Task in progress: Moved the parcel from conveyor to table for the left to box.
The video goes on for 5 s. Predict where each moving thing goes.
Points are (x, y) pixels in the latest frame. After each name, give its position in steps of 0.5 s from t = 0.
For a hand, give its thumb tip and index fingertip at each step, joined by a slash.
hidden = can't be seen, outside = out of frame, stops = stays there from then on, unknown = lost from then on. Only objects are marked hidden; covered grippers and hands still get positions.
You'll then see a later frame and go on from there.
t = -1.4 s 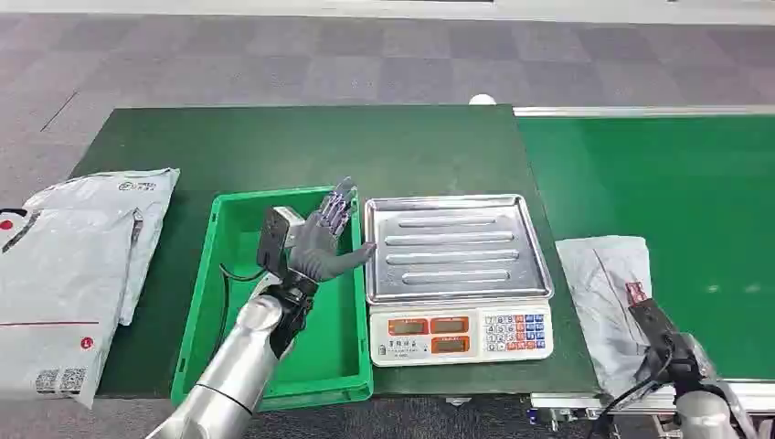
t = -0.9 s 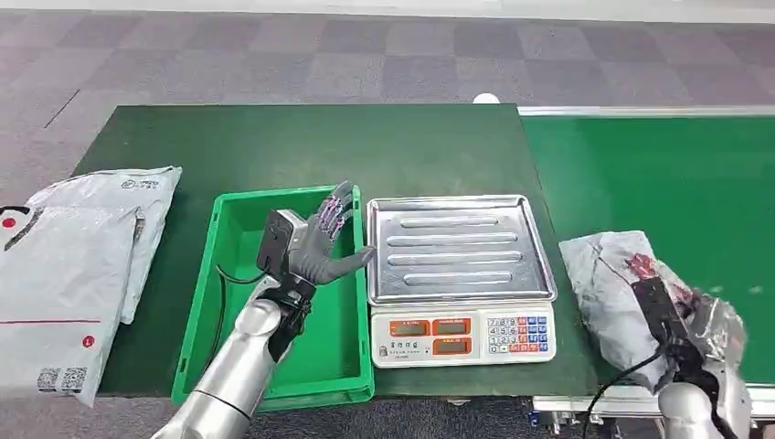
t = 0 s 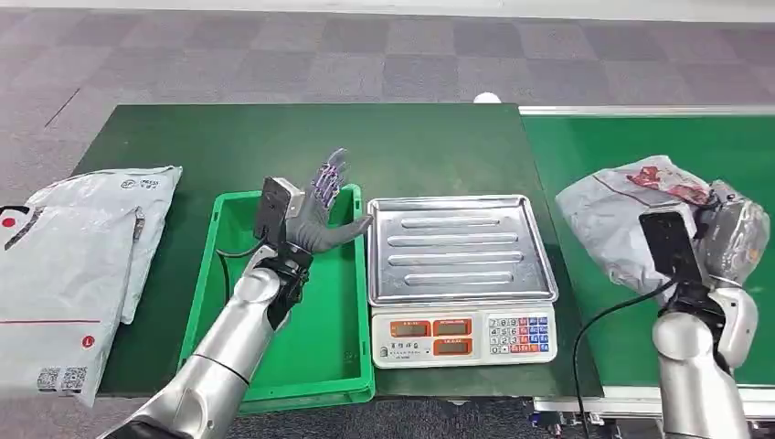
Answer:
small grey mailer parcel with red print: (636, 224) (572, 227) (509, 230) (460, 230) (474, 213) (488, 207) (479, 224) (444, 247) (429, 259) (421, 267) (421, 267)
long grey mailer parcel with red print: hidden hidden hidden hidden hidden (773, 238) (771, 241) (767, 247) (765, 251) (763, 255) (760, 260)
left robot hand: (371, 218)/(343, 149) (368, 213)/(339, 145) (365, 207)/(336, 141) (364, 203)/(334, 139) (369, 207)/(339, 141) (385, 218)/(358, 149) (403, 218)/(379, 145) (413, 220)/(390, 150) (411, 222)/(387, 152) (404, 224)/(381, 152) (411, 228)/(387, 157)
right robot hand: (693, 216)/(714, 186) (606, 229)/(621, 197) (520, 242)/(528, 208) (457, 243)/(463, 205) (488, 197)/(512, 142) (521, 176)/(555, 118) (503, 220)/(515, 167) (454, 271)/(453, 205) (446, 283)/(441, 206) (451, 285)/(442, 198) (518, 232)/(544, 166)

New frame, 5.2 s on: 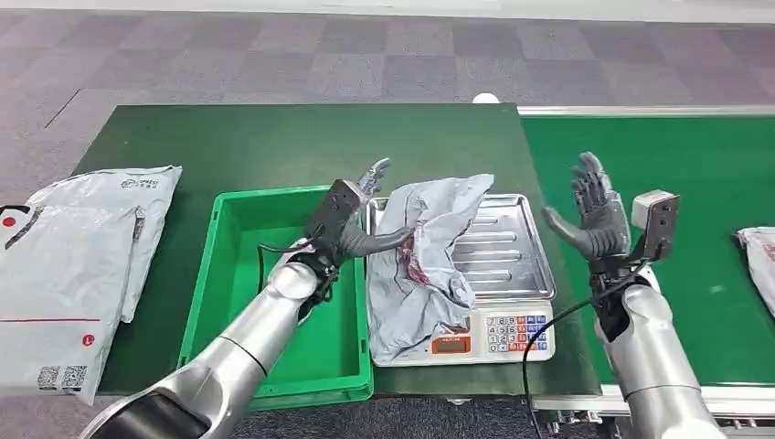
small grey mailer parcel with red print: (421, 267) (438, 281) (454, 295) (451, 291) (438, 279) (406, 226) (358, 227) (307, 240) (277, 253) (290, 265) (305, 282)
long grey mailer parcel with red print: (759, 262) (757, 267) (754, 273) (751, 276) (748, 281) (746, 284) (744, 288) (741, 292) (738, 297) (734, 300) (730, 303)
left robot hand: (413, 229)/(389, 159) (440, 260)/(437, 212) (466, 291)/(484, 264) (460, 291)/(470, 269) (451, 269)/(460, 243) (417, 206)/(425, 174) (367, 205)/(374, 173) (312, 221)/(319, 190) (281, 229)/(283, 192) (297, 224)/(286, 158) (332, 211)/(308, 137)
right robot hand: (545, 211)/(585, 154) (550, 215)/(592, 167) (555, 218)/(598, 179) (550, 218)/(593, 178) (547, 219)/(590, 179) (546, 234)/(589, 190) (559, 245)/(603, 201) (575, 256)/(620, 212) (587, 264)/(633, 217) (587, 250)/(634, 205) (586, 230)/(632, 195)

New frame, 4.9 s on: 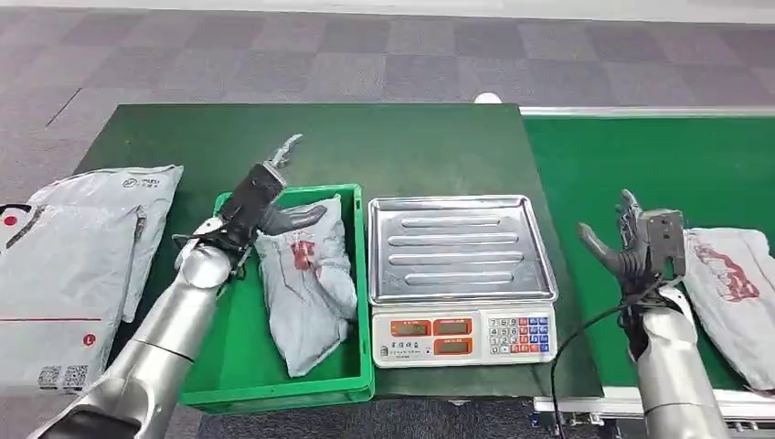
long grey mailer parcel with red print: (731, 303) (727, 305) (722, 306) (718, 307) (713, 308) (709, 308) (706, 308) (704, 307) (703, 306) (695, 285) (688, 255)
left robot hand: (325, 210)/(300, 136) (359, 215)/(337, 141) (394, 220)/(373, 147) (407, 225)/(386, 152) (404, 230)/(383, 159) (395, 238)/(373, 168) (389, 242)/(367, 172) stops
right robot hand: (579, 226)/(625, 190) (614, 247)/(660, 216) (649, 268)/(695, 241) (674, 292)/(721, 266) (689, 316)/(739, 290) (693, 331)/(737, 304) (692, 334)/(724, 310) (687, 334)/(717, 313) (683, 334)/(710, 317) (678, 308)/(704, 291) (670, 285)/(695, 267)

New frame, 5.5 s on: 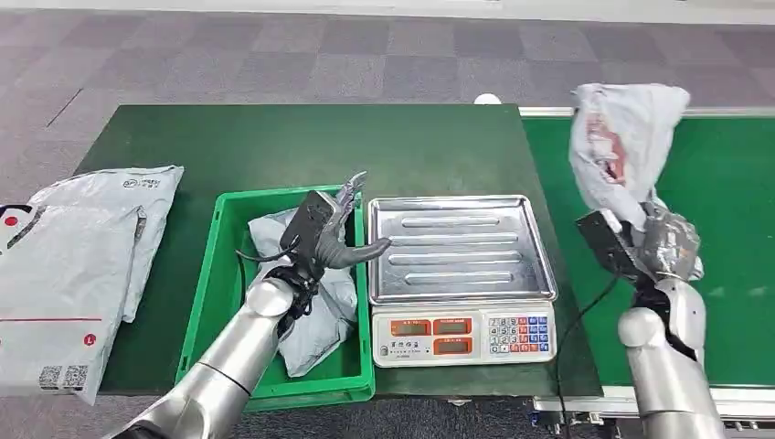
long grey mailer parcel with red print: (632, 172) (498, 190) (415, 204) (415, 208) (418, 226) (419, 230) (419, 230) (448, 244) (464, 246) (459, 226) (426, 178)
left robot hand: (389, 243)/(366, 173) (391, 237)/(368, 169) (396, 233)/(372, 165) (398, 231)/(374, 162) (381, 207)/(345, 140) (377, 199)/(338, 134) (385, 214)/(370, 162) (426, 251)/(434, 220) (448, 263)/(462, 241) (446, 245)/(459, 220) (418, 204)/(420, 175)
right robot hand: (626, 224)/(648, 203) (503, 246)/(521, 220) (424, 260)/(439, 228) (425, 266)/(442, 211) (443, 253)/(458, 181) (457, 243)/(475, 174) (488, 215)/(512, 155) (531, 215)/(558, 171) (546, 213)/(574, 175) (545, 205)/(575, 167) (550, 195)/(581, 159)

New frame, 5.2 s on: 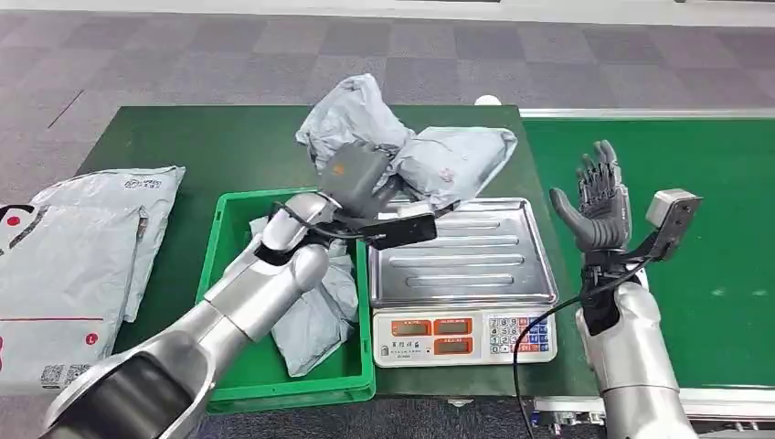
long grey mailer parcel with red print: (406, 152) (308, 204) (266, 250) (266, 265) (276, 260) stops
left robot hand: (400, 182)/(395, 152) (313, 239)/(305, 209) (266, 280)/(256, 243) (267, 294)/(254, 234) (298, 287)/(298, 202) (323, 252)/(349, 166) (366, 209)/(373, 137) (409, 176)/(378, 122) (411, 187)/(381, 132) (409, 200)/(377, 144) (408, 200)/(374, 141)
right robot hand: (553, 190)/(585, 155) (570, 212)/(601, 175) (585, 227)/(616, 187) (587, 226)/(616, 184) (558, 214)/(587, 168) (523, 211)/(552, 156) (493, 207)/(525, 152) (449, 196)/(487, 138) (440, 203)/(478, 146) (433, 214)/(471, 154) (435, 206)/(475, 144)

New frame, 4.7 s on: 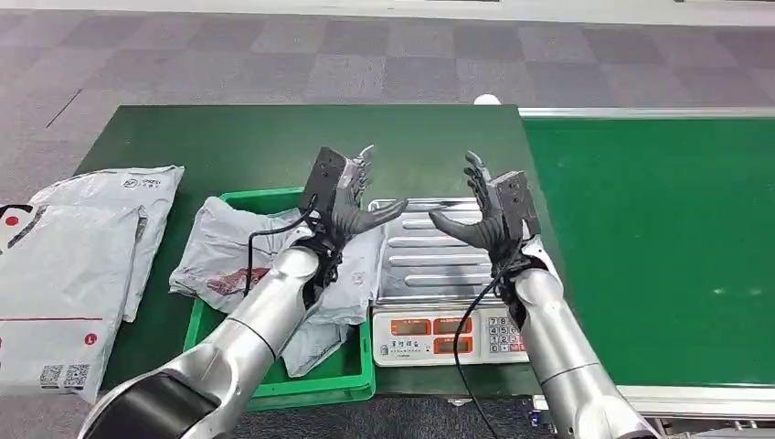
pale grey mailer parcel: hidden hidden hidden hidden hidden hidden (773, 245) (771, 247) (769, 252) (765, 260) (763, 267)
left robot hand: (406, 203)/(373, 147) (409, 198)/(375, 137) (403, 190)/(368, 132) (407, 194)/(373, 132) (417, 204)/(384, 137) (404, 212)/(372, 145) (395, 217)/(364, 150) (387, 222)/(356, 155) (381, 224)/(350, 158) (375, 228)/(344, 163) (368, 229)/(335, 165)
right robot hand: (431, 215)/(470, 153) (437, 200)/(478, 138) (454, 213)/(494, 152) (467, 212)/(509, 150) (529, 223)/(576, 169) (580, 245)/(634, 190) (638, 273)/(691, 224) (658, 288)/(709, 239) (651, 289)/(702, 239) (648, 296)/(700, 249) (645, 325)/(696, 279)

